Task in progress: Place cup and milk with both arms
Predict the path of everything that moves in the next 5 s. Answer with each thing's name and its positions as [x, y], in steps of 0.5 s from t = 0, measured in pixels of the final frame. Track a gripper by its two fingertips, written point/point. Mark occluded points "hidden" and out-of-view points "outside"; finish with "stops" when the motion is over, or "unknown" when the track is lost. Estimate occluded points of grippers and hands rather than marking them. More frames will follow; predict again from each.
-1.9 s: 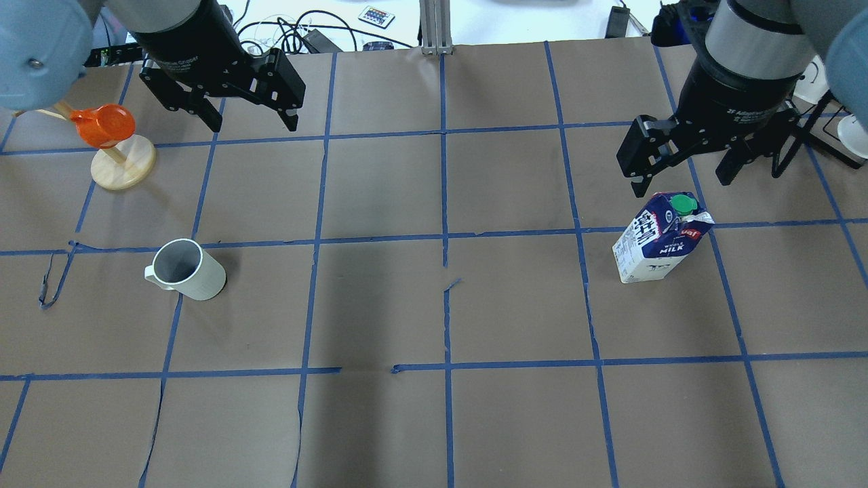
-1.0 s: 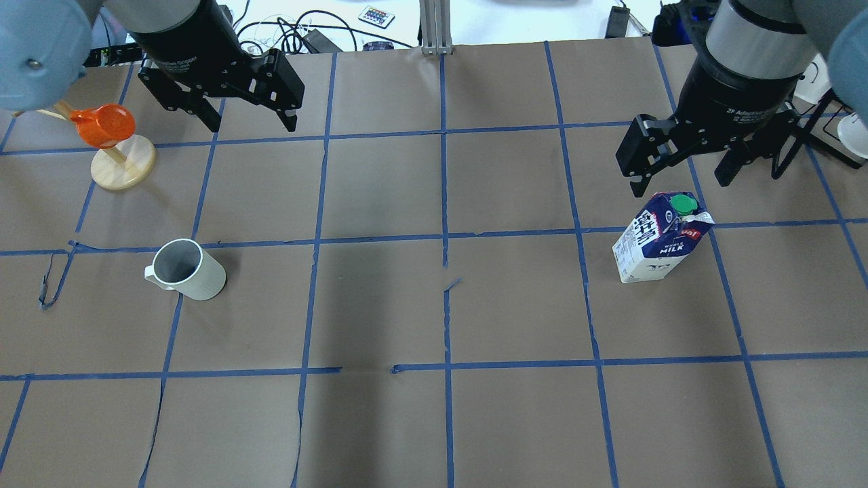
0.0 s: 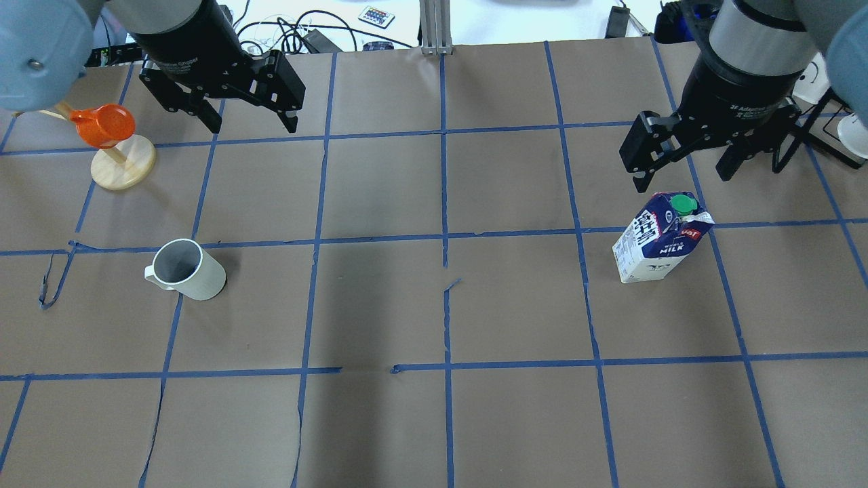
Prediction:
white mug: [187, 270] [187, 270] [187, 270] [187, 270] [187, 271] [187, 272] [186, 273] [185, 275] [184, 275] [195, 273] [262, 291]
robot's left gripper: [222, 128]/[292, 126] [222, 131]/[292, 130] [224, 147]/[292, 145] [194, 205]/[249, 212] [187, 232]/[232, 246] [188, 249]/[226, 261] [179, 250]/[217, 262] [172, 253]/[213, 262] [174, 263]/[213, 270] [207, 270]/[209, 270] [284, 241]/[286, 241]
robot's right gripper: [642, 185]/[719, 175] [676, 170]/[749, 161] [665, 161]/[740, 160] [638, 168]/[715, 169] [649, 169]/[724, 165] [673, 165]/[741, 158] [657, 179]/[716, 171] [650, 195]/[705, 184] [663, 207]/[718, 199] [663, 209]/[716, 204] [662, 208]/[712, 203]

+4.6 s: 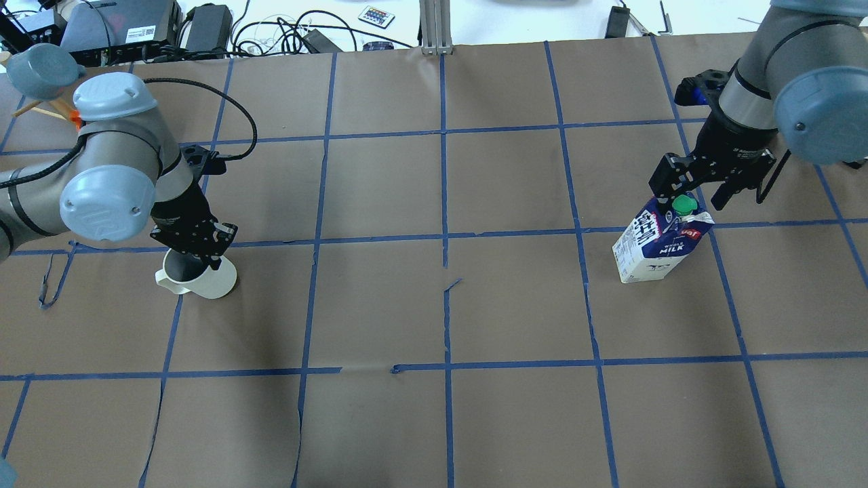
white mug: [199, 272] [282, 296] [365, 320] [439, 342] [448, 342] stops
blue and white milk carton with green cap: [659, 239] [661, 232] [663, 226] [662, 222] [635, 228] [608, 239] [570, 266] [538, 297] [525, 313] [520, 319] [515, 326]
robot's left gripper: [216, 264]/[219, 264] [314, 240]/[316, 240] [434, 288]/[436, 287] [464, 332]/[468, 332] [447, 326]/[471, 324] [353, 231]/[421, 228] [261, 154]/[332, 151] [215, 133]/[286, 133] [206, 131]/[278, 130] stops
robot's right gripper: [662, 208]/[715, 204] [663, 208]/[711, 204] [665, 204]/[691, 202] [670, 187]/[693, 185] [646, 186]/[670, 185] [609, 202]/[635, 202] [558, 225]/[585, 225] [523, 263]/[550, 263] [511, 289]/[537, 289] [503, 294]/[529, 294] [501, 298]/[530, 299]

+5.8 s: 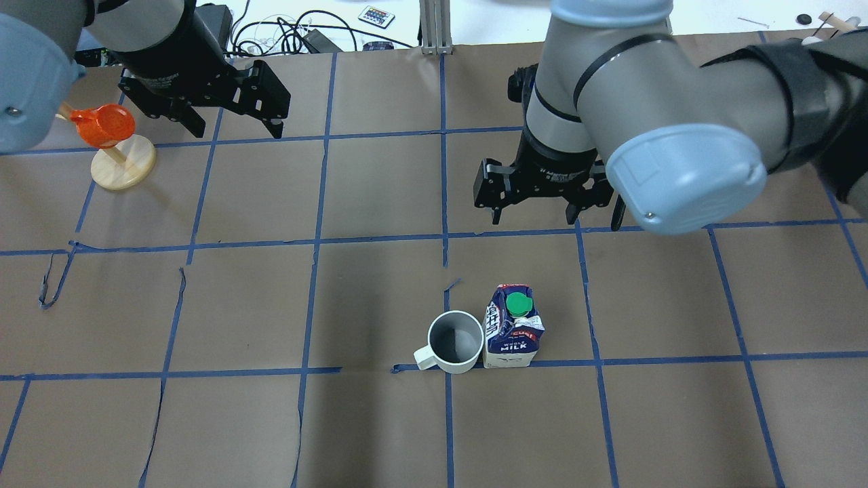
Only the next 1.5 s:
robot's right gripper: [497, 222]/[565, 222] [551, 161]/[625, 158] [597, 149]/[672, 145] [600, 148]/[675, 144]

